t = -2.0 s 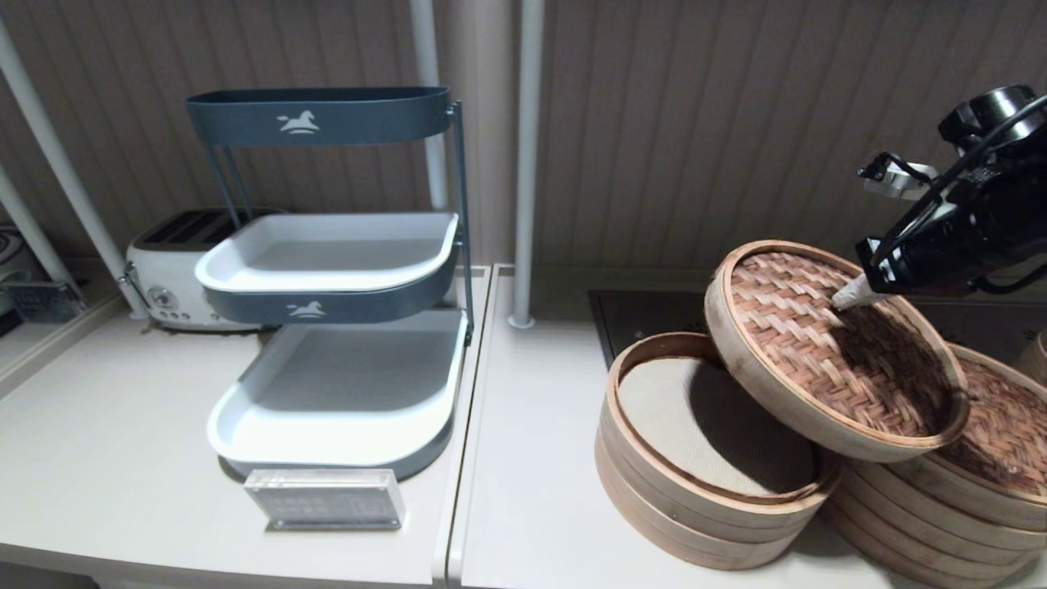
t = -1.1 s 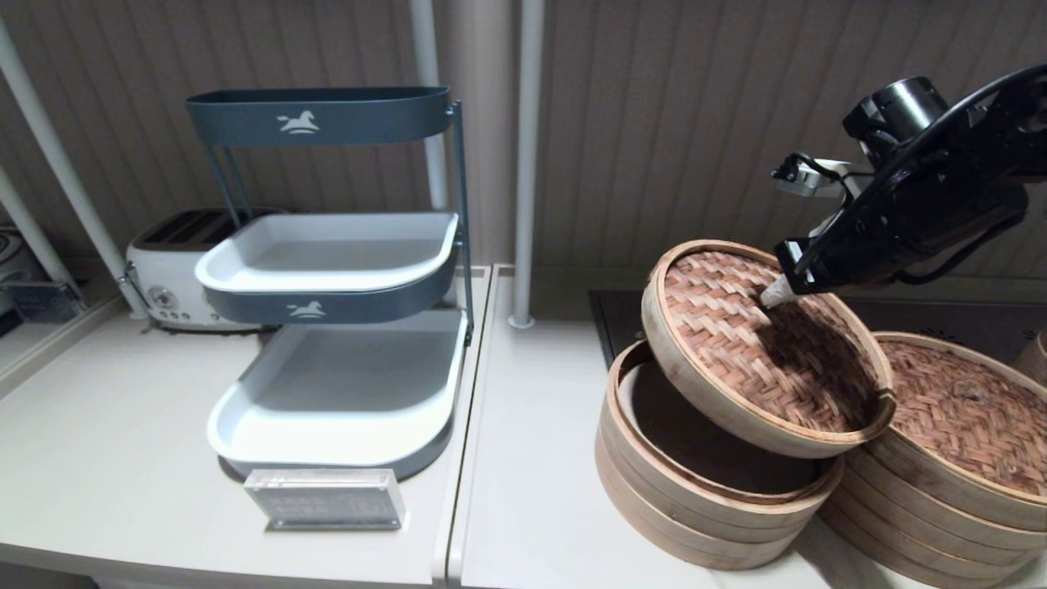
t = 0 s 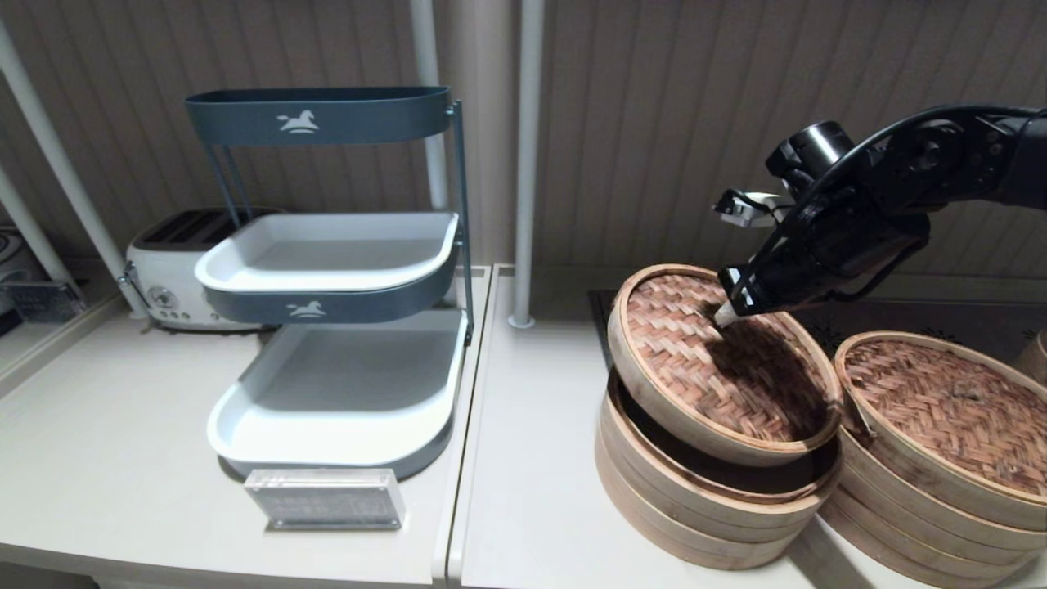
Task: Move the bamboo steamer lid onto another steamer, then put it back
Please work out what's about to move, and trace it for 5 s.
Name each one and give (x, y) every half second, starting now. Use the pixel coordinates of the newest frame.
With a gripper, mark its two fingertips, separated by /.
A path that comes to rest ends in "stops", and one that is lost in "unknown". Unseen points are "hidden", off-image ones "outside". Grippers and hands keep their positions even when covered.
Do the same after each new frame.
woven bamboo steamer lid: (725, 365) (725, 359) (726, 354) (727, 351) (725, 357) (725, 378) (731, 398) stops
robot's right gripper: (721, 319)/(723, 318) (720, 331)/(722, 330) (728, 326)/(731, 325) (740, 317)/(742, 317) (736, 320)/(739, 320) (718, 340)/(720, 340) (712, 354)/(714, 354) (718, 357)/(721, 357) (727, 358)/(729, 357) (718, 342)/(740, 337) (695, 350)/(747, 339)

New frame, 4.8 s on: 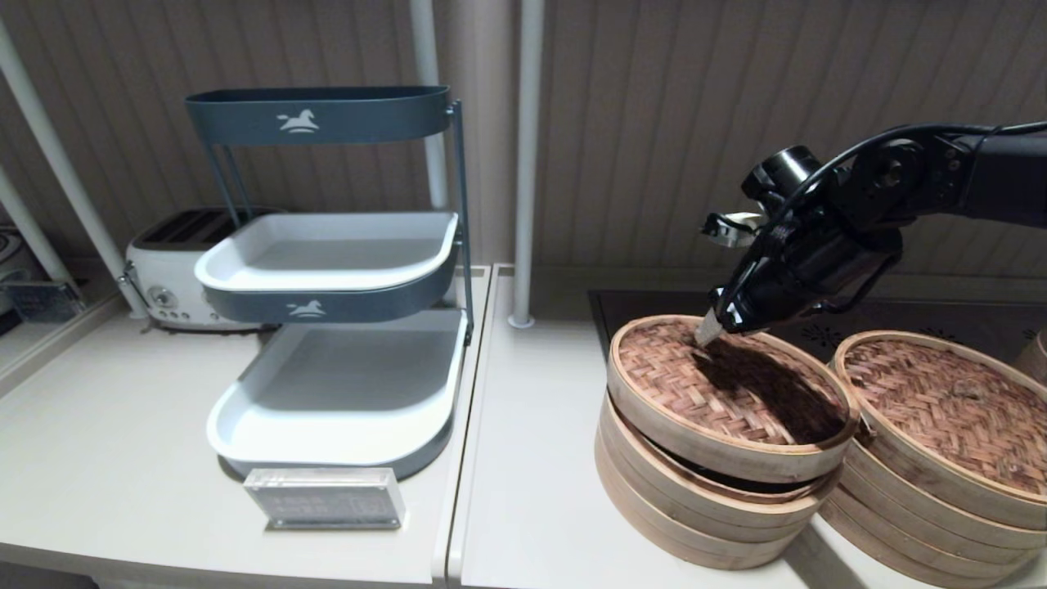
robot's right gripper: (700, 342)/(744, 333) (693, 353)/(754, 340) (693, 362)/(761, 347) (701, 361)/(750, 350) (723, 358)/(725, 357) (720, 349)/(722, 349) (734, 363)/(736, 362) (728, 358)/(730, 357) (731, 373)/(734, 372) (732, 374)/(734, 373) (716, 369)/(755, 359)

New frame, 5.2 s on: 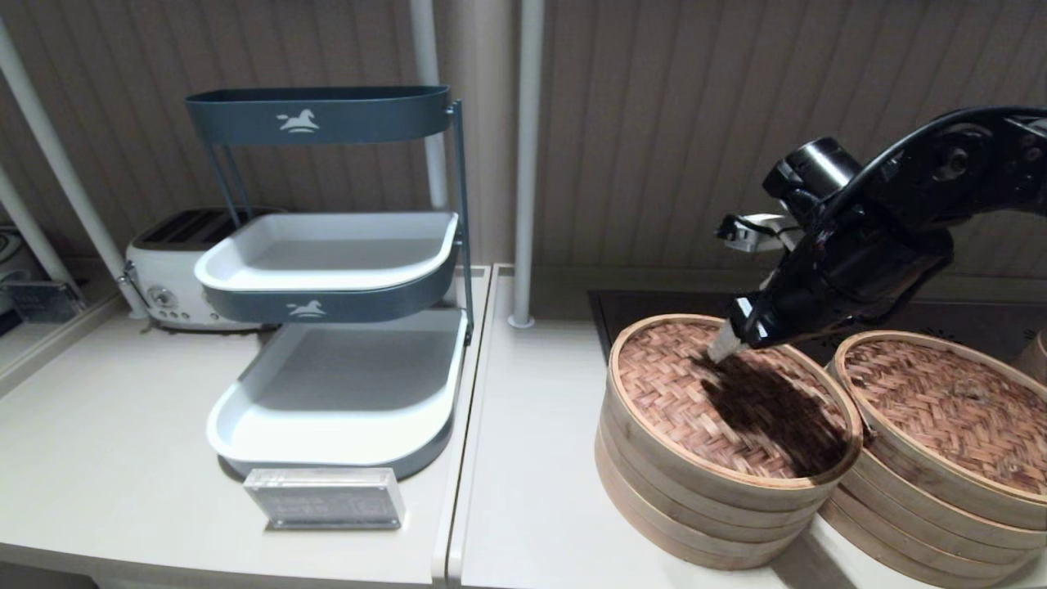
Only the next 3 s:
robot's right gripper: (716, 357)/(768, 345) (776, 328)/(855, 311) (990, 385)/(993, 384) outside outside outside outside

